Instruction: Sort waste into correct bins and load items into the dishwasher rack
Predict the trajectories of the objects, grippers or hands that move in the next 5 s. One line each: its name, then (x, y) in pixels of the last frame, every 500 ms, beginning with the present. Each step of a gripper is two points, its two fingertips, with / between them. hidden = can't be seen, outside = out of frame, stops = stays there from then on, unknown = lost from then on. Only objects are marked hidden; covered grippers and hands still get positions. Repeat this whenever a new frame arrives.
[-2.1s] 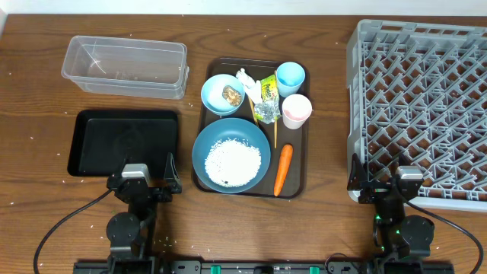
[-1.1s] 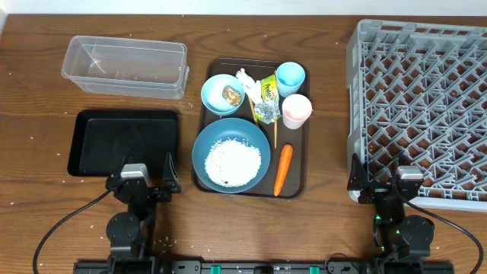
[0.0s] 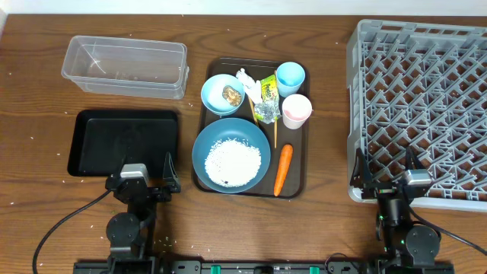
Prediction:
light blue cup: (290, 78) (290, 78) (290, 78) (290, 78) (290, 78) (290, 78) (290, 78) (287, 78) (275, 64) (258, 41) (257, 38)
robot's left gripper: (125, 158)/(163, 151) (111, 112)/(156, 109) (146, 51)/(188, 55) (242, 56)/(274, 70) (267, 79)/(295, 95) (260, 53)/(291, 60) (262, 62)/(283, 65) (272, 72)/(275, 72) (271, 66)/(272, 67) (251, 42)/(252, 42) (252, 40)/(253, 40)
robot's right gripper: (360, 149)/(404, 146) (369, 120)/(422, 109) (343, 82)/(384, 70) (335, 84)/(371, 76) (340, 92)/(373, 86) (341, 91)/(374, 85) (341, 91)/(373, 85) (342, 91)/(373, 85) (342, 92)/(372, 86) (331, 72)/(358, 65) (284, 52)/(295, 37)

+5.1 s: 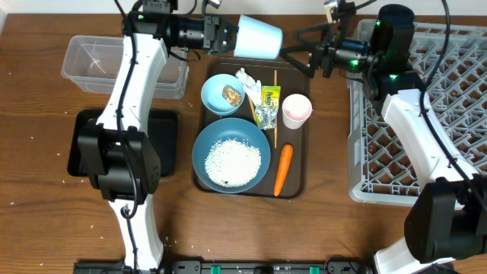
light blue cup: (257, 39) (259, 41) (261, 43) (263, 45) (316, 50) (369, 55) (397, 74) (387, 113) (382, 139) (383, 146) (381, 154)
robot's left gripper: (255, 41)/(255, 41) (259, 44)/(259, 44) (260, 44)/(260, 44) (262, 46)/(264, 45) (240, 41)/(244, 39) (214, 61)/(225, 59) (204, 70)/(217, 68) (204, 74)/(216, 71) (202, 78)/(215, 76) stops
robot's right gripper: (280, 52)/(290, 37) (270, 55)/(277, 39) (267, 53)/(272, 42) (276, 53)/(280, 43) (326, 48)/(330, 45) (374, 60)/(387, 65) (406, 85)/(426, 89) (376, 119)/(396, 121) (378, 134)/(399, 135) (379, 136)/(400, 137) (367, 132)/(409, 136)

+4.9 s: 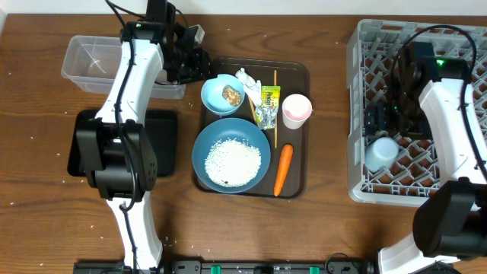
pink cup: (296, 111) (296, 111) (296, 111) (295, 112) (290, 109) (280, 77) (267, 52) (268, 52) (276, 53) (298, 57) (320, 60)
robot's left gripper: (202, 78)/(214, 76) (237, 82)/(250, 85) (276, 85)/(289, 92) (281, 99)/(286, 102) (282, 106)/(283, 106) (265, 66)/(266, 66) (263, 52)/(263, 52) (264, 51)/(264, 51) (265, 52)/(265, 52) (262, 55)/(265, 55) (238, 67)/(246, 66)
robot's right gripper: (369, 134)/(410, 137) (369, 108)/(410, 113) (369, 109)/(411, 114) (369, 110)/(411, 115) (363, 105)/(403, 110) (319, 62)/(344, 59) (283, 52)/(298, 38) (275, 66)/(284, 51) (265, 65)/(271, 53) (270, 62)/(276, 53) (318, 53)/(327, 51)

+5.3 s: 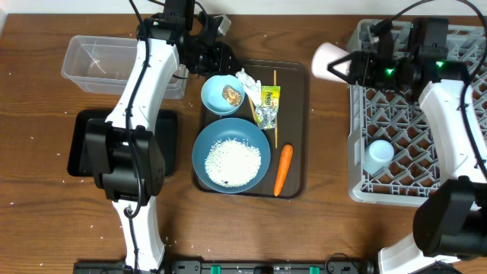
pink cup: (333, 62) (380, 75) (392, 88) (383, 102) stops
robot's left gripper: (230, 68)/(239, 68) (226, 74)/(235, 74) (226, 76)/(235, 75) (226, 76)/(235, 75) (226, 76)/(235, 75) (225, 76)/(235, 75) (230, 81)/(244, 82) (227, 83)/(243, 86) (252, 90)/(268, 98) (250, 100)/(266, 107) (250, 108)/(263, 114)
robot's right gripper: (332, 68)/(345, 71) (377, 80)/(399, 84) (386, 91)/(408, 94) (376, 102)/(397, 106) (367, 105)/(399, 110) (368, 85)/(405, 91) (330, 76)/(365, 77) (285, 94)/(314, 90) (311, 84)/(342, 85) (314, 83)/(345, 85) (316, 83)/(348, 85)

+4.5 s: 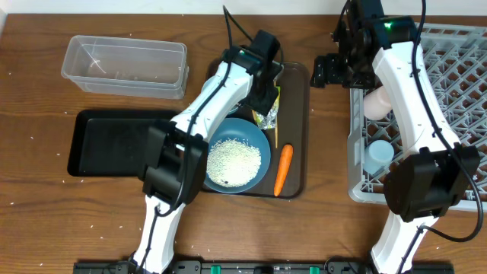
yellow foil wrapper: (267, 107) (270, 108) (275, 98) (217, 48) (166, 45) (151, 80) stops
crumpled white napkin: hidden hidden hidden (250, 86) (250, 86) (250, 86) (250, 86) (253, 91) (255, 93) (258, 97) (259, 101)
robot's left gripper: (250, 100)/(266, 107) (250, 108)/(263, 114) (258, 114)/(259, 115) (194, 35)/(194, 35) (125, 54)/(148, 52) (191, 48)/(213, 51) (238, 66)/(258, 75) (243, 70)/(249, 73) (243, 72)/(249, 75) (261, 89)/(271, 95) (263, 96)/(264, 96)
robot's right gripper: (314, 83)/(345, 85) (316, 83)/(348, 85) (317, 83)/(349, 85) (319, 83)/(351, 85) (319, 84)/(351, 86) (319, 84)/(351, 86) (321, 88)/(353, 90) stops

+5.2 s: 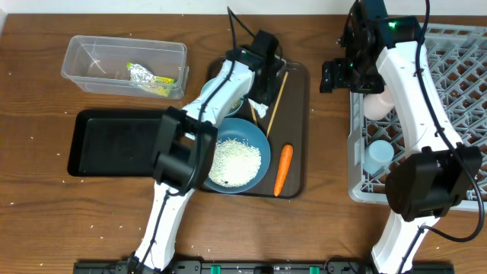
crumpled white napkin: (258, 101) (181, 47) (147, 81) stops
small light blue bowl: (222, 97) (222, 97) (222, 97) (222, 97) (222, 97) (222, 97) (222, 97) (222, 97) (222, 95) (221, 85) (221, 77)
brown food scrap: (230, 97) (230, 97) (230, 97) (230, 97) (230, 97) (230, 97) (230, 97) (230, 97) (230, 96) (229, 86) (229, 79)
blue plate with rice: (231, 155) (231, 155) (231, 155) (233, 155) (235, 154) (237, 154) (239, 154) (238, 154) (232, 152) (225, 145) (220, 140)
orange carrot: (283, 169) (283, 169) (283, 169) (283, 169) (283, 169) (283, 169) (283, 169) (283, 169) (282, 169) (274, 168) (269, 167)
robot's left gripper: (261, 90)/(262, 90) (172, 36)/(173, 36) (133, 53)/(167, 56) (239, 85)/(267, 99) (271, 140)/(296, 155) (275, 148)/(300, 162) (271, 147)/(291, 159) (268, 143)/(282, 151) (259, 147)/(268, 151) (256, 145)/(257, 145) (256, 141)/(257, 141)
robot's right gripper: (323, 89)/(356, 91) (323, 89)/(356, 90) (323, 88)/(356, 90) (323, 88)/(356, 89) (335, 78)/(370, 81) (359, 75)/(393, 83) (359, 79)/(393, 86) stops

